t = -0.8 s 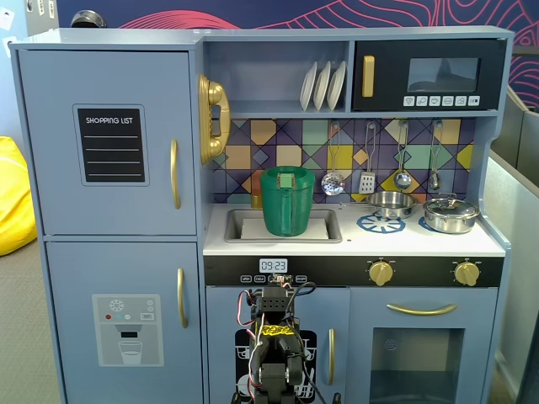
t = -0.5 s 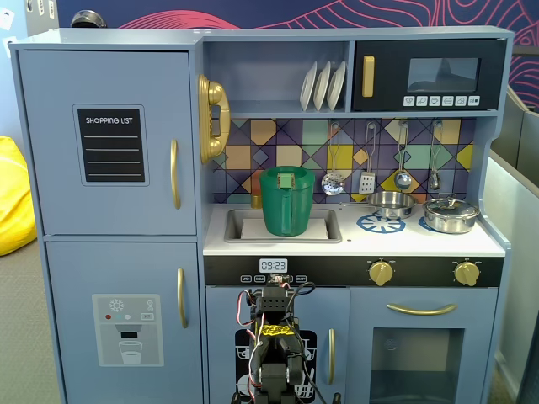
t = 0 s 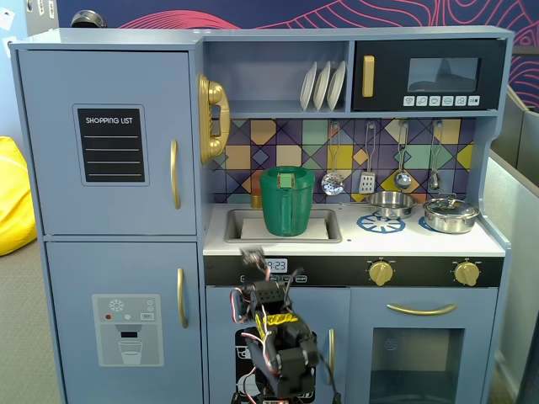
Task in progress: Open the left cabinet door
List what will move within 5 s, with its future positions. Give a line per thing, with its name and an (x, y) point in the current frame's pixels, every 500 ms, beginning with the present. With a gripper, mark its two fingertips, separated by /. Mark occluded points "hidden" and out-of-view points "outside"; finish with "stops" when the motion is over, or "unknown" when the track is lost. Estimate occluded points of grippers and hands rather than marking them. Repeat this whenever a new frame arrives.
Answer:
blue cabinet door with shopping list: (112, 143) (112, 143) (112, 143) (109, 146) (105, 148) (101, 151) (92, 154) (82, 158) stops
gripper: (261, 324)/(260, 325) (198, 219)/(189, 223) (184, 178)/(172, 183) (150, 178)/(138, 185) (154, 197)/(143, 205) (207, 205)/(195, 208) (184, 204)/(174, 208) (144, 213)/(135, 220) (239, 261)/(236, 262) (280, 347)/(280, 347) (281, 360)/(280, 360)

